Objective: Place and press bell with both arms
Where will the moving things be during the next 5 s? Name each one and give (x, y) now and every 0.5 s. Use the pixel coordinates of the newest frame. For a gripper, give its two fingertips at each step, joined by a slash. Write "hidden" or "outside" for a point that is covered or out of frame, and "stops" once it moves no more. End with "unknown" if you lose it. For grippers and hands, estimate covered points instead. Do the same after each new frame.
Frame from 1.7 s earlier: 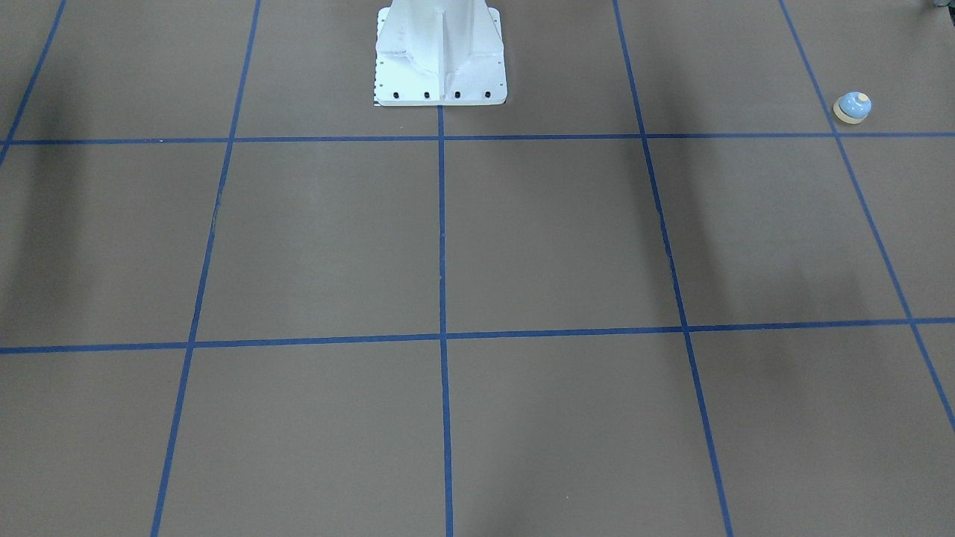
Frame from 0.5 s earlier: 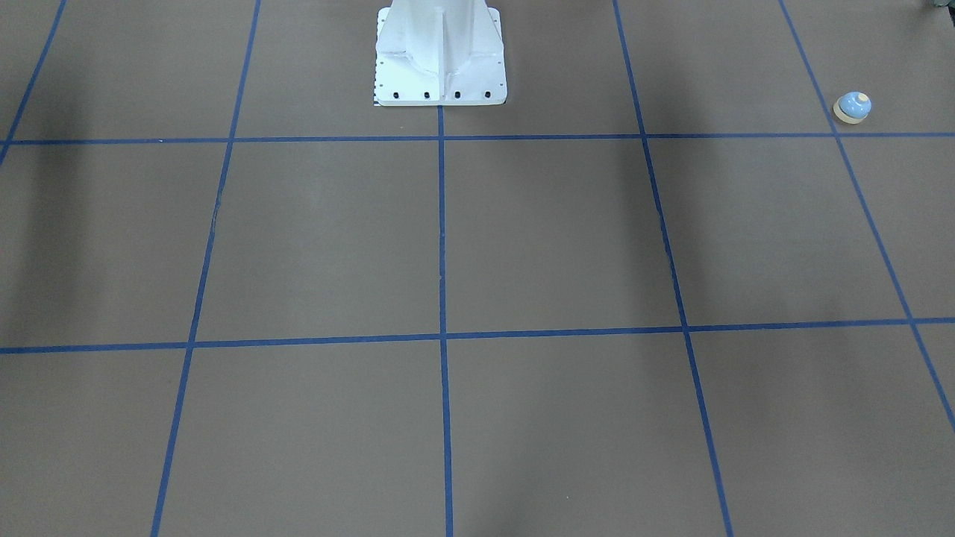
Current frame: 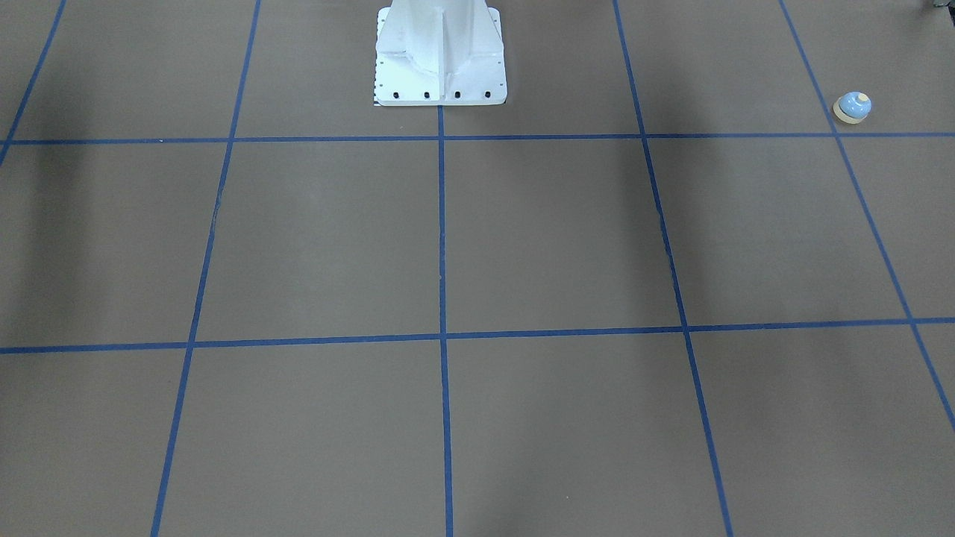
robot's left gripper: outside outside outside/(928, 164) (935, 149)/(885, 141) (895, 139)/(851, 133) (872, 128)/(830, 124) (877, 108)/(836, 103) (870, 106)/(830, 101) stops
robot's right gripper: outside outside (1, 189)/outside (52, 203)/outside stops

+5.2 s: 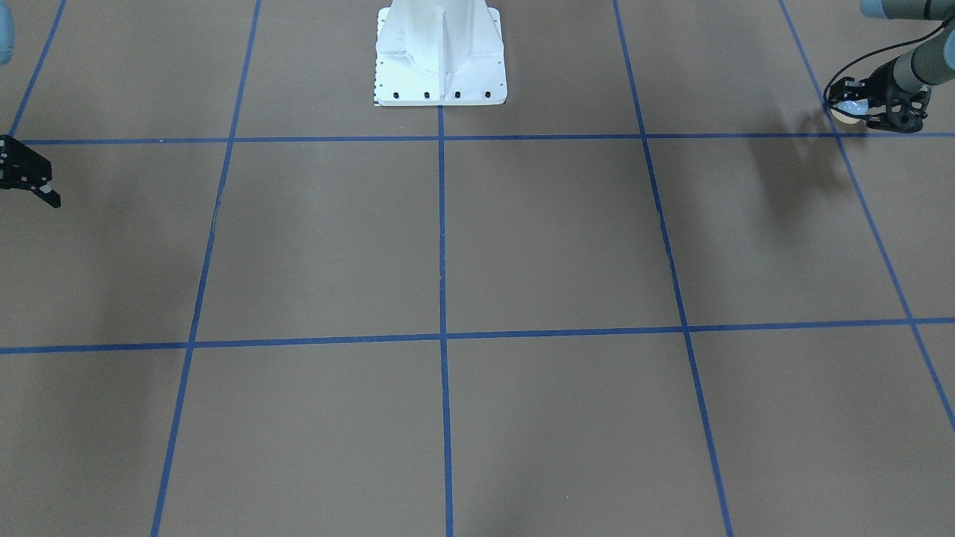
small blue bell: (852, 107) (838, 105) (816, 119) (759, 166) (674, 215) (583, 264) hidden hidden hidden hidden hidden
robot's left gripper: (860, 108)/(830, 104) (849, 108)/(821, 101) (831, 115)/(800, 110) (778, 163)/(744, 158) (702, 215)/(664, 211) (595, 259)/(556, 260) (512, 279)/(474, 282) (481, 280)/(445, 282) (469, 274)/(433, 275) (464, 271)/(423, 270) (473, 276)/(420, 276)

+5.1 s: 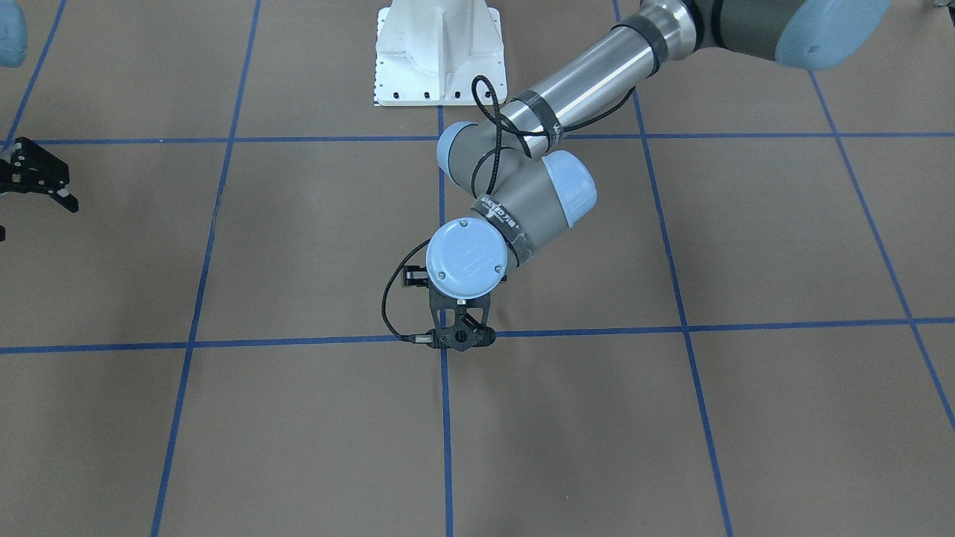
robot's left gripper: (475, 277)/(422, 278) (558, 292)/(497, 292) (759, 282)/(694, 273) outside/(887, 224) outside outside stops
robot's right gripper: (75, 209)/(8, 236) (125, 214)/(58, 239) (242, 213)/(178, 235) (365, 216)/(304, 234) (473, 253)/(423, 263) (478, 276)/(472, 277) (460, 276)/(460, 276) (455, 276)/(455, 276) stops

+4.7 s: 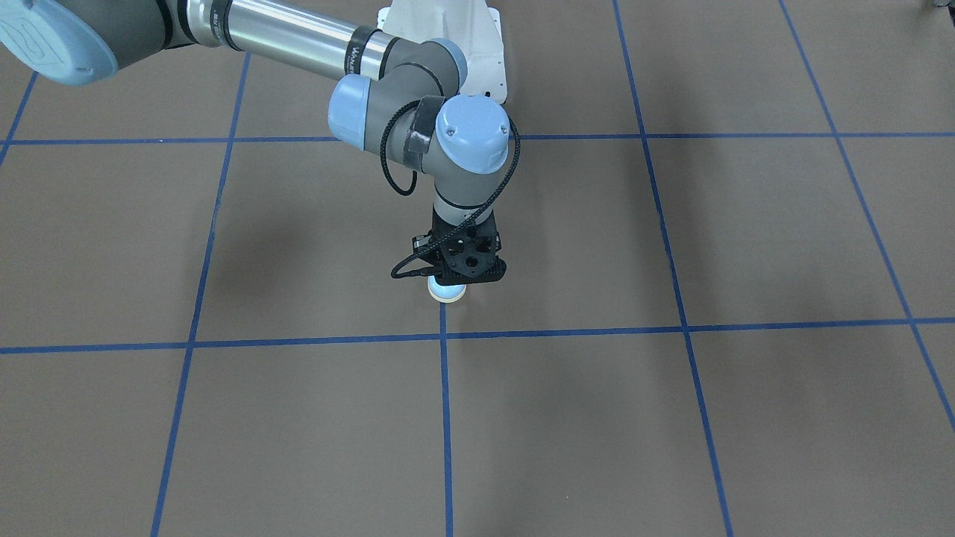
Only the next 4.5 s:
robot's right gripper: (456, 277)/(456, 277) (439, 279)/(430, 280) (352, 279)/(295, 288) (133, 290)/(57, 308) outside outside outside outside stops

